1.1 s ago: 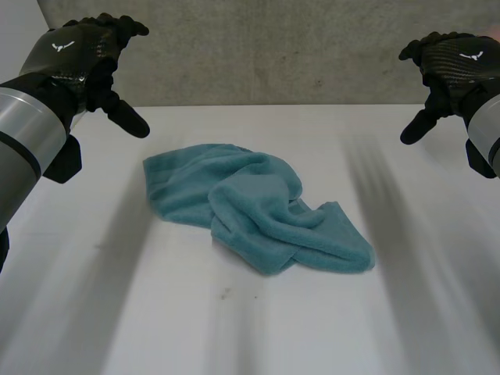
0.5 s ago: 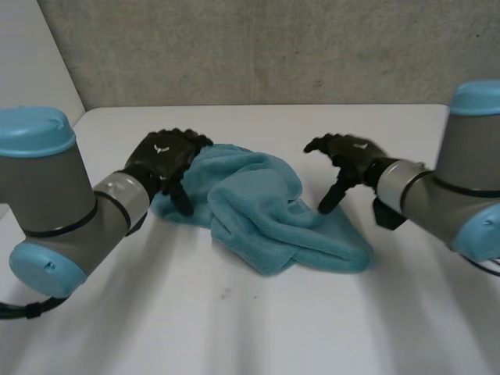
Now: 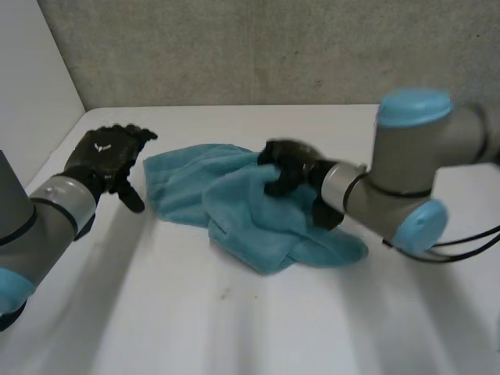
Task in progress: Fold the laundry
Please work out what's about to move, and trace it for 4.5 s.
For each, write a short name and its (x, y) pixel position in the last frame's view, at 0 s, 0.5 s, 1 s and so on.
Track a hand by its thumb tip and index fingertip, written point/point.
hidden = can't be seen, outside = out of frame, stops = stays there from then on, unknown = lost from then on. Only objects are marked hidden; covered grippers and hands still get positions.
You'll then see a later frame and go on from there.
teal towel: (250, 207) (270, 230) (301, 137) (223, 202) (246, 231) (247, 231) (248, 231) (255, 156) (260, 103) (258, 199)
left robot hand: (140, 209)/(155, 138) (232, 239)/(249, 202) (198, 70)/(209, 48) (198, 245)/(204, 211) (170, 214)/(187, 152) (180, 211)/(193, 170) (189, 208)/(198, 188) (180, 220)/(190, 204) outside (159, 247)/(168, 219)
right robot hand: (267, 190)/(259, 162) (290, 240)/(261, 216) (367, 80)/(348, 49) (348, 186)/(335, 166) (360, 216)/(347, 197) (360, 219)/(347, 202) (360, 223)/(348, 207) (358, 237)/(343, 223) outside (347, 230)/(332, 209)

